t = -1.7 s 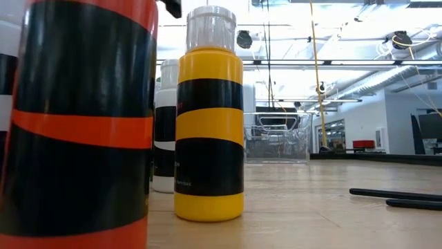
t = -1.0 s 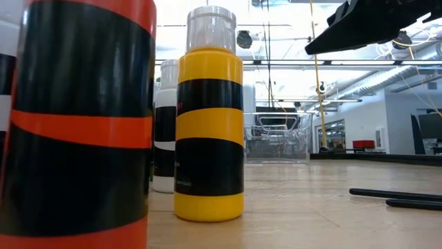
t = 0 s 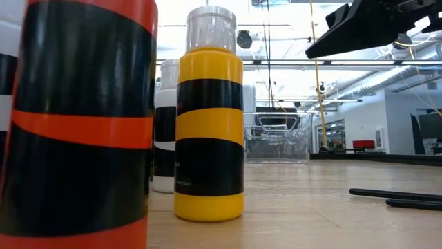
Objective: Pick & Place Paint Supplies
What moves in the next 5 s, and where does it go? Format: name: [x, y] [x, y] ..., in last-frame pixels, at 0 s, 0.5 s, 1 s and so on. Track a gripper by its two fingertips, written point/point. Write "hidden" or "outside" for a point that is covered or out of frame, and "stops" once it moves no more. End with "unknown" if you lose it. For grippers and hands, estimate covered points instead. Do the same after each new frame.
black paintbrush: [403, 196] [403, 196] [403, 196] [403, 196] [403, 196] [403, 196] [401, 185] [396, 158] [390, 132] [387, 116] hidden
right gripper: [306, 53]/[309, 57] [355, 49]/[364, 55] [403, 46]/[419, 54] [414, 102]/[407, 110] [416, 173]/[380, 181] [413, 185]/[385, 187] [400, 180]/[380, 178] [372, 147]/[361, 147] [344, 114]/[342, 116] [327, 95]/[330, 97] outside

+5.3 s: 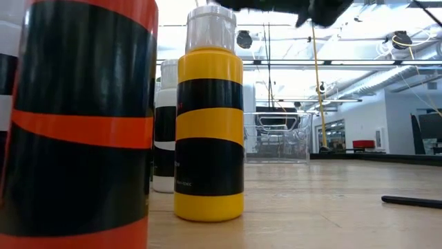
right gripper: outside outside [207, 72]/[208, 73] [211, 89]/[214, 91] [210, 78]/[217, 81] [206, 50]/[215, 55] outside outside outside outside outside

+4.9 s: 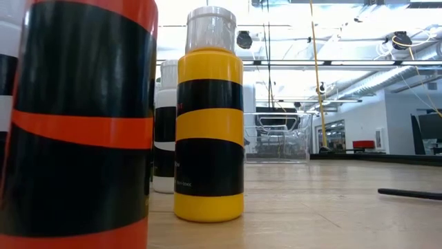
black paintbrush: [418, 194] hidden hidden [226, 31] [232, 36] [228, 36] [226, 37] [225, 37] hidden hidden hidden
left gripper: outside outside outside outside outside [194, 11]/[210, 11] [216, 17]/[222, 16] [218, 24]/[221, 23] [211, 52]/[213, 51] [203, 79]/[206, 78] [195, 94]/[198, 94]
right gripper: outside [432, 111]/[435, 113] [308, 66]/[310, 69] [227, 36]/[229, 39] [230, 35]/[231, 38] [228, 34]/[229, 38] [226, 36]/[228, 39] [228, 40]/[232, 44] [240, 61]/[243, 65] [252, 82]/[255, 86] [255, 84]/[258, 88]

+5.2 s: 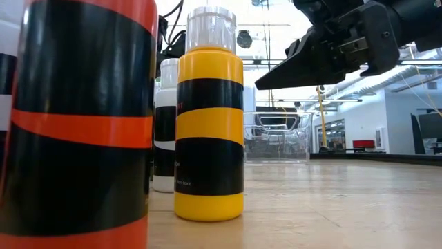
yellow paint bottle: [210, 119] [210, 119] [210, 119] [210, 119] [210, 119] [210, 119] [210, 119] [210, 119] [210, 119] [208, 119] [218, 92]
left gripper: [192, 98]/[195, 98] [185, 100]/[193, 99] [192, 74]/[200, 74] outside outside outside outside outside outside outside outside
right gripper: [256, 84]/[258, 88] [256, 84]/[258, 88] [256, 85]/[259, 89] [256, 88]/[258, 93] [251, 76]/[254, 81] [251, 63]/[254, 68] [251, 44]/[260, 58] [245, 1]/[273, 39] [222, 3]/[254, 31] [210, 19]/[224, 46] [217, 19]/[223, 40]

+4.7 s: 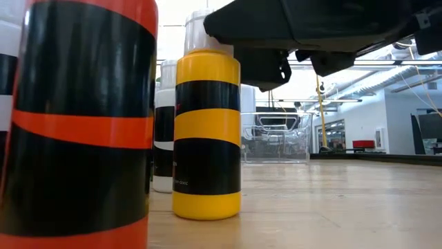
yellow paint bottle: [207, 119] [224, 74] [242, 30] [252, 36] [249, 100] [247, 127] [248, 136] [247, 141] stops
right gripper: [206, 25]/[213, 53] [224, 15]/[229, 32] [242, 6]/[246, 12] [251, 28]/[255, 28] [247, 85]/[252, 86] [243, 113]/[249, 114] [244, 122]/[250, 122] [243, 126]/[250, 126] [244, 109]/[252, 110] [260, 104]/[265, 104] [285, 116]/[283, 114]

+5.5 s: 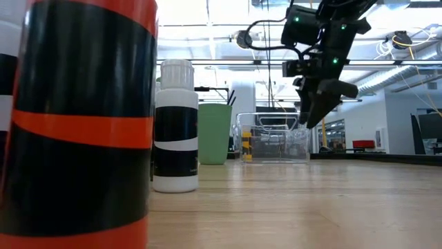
yellow paint bottle: [247, 143] [258, 141] [268, 130] [278, 136] [287, 141] stops
clear plastic bin: [274, 138] [282, 136] [291, 136] [303, 135] [315, 134] stops
white paint bottle: [176, 128] [176, 128] [176, 128] [176, 128] [176, 128] [176, 128] [176, 128] [202, 140] [244, 161] [287, 181] [305, 190]
right gripper: [309, 128]/[302, 124] [310, 129]/[306, 127] [330, 130]/[327, 128] [347, 126]/[342, 124] [363, 122]/[358, 120] [330, 72]/[314, 71] [248, 27]/[272, 48] [199, 16]/[253, 54] [185, 13]/[243, 53] [171, 10]/[234, 52] [173, 0]/[235, 44]

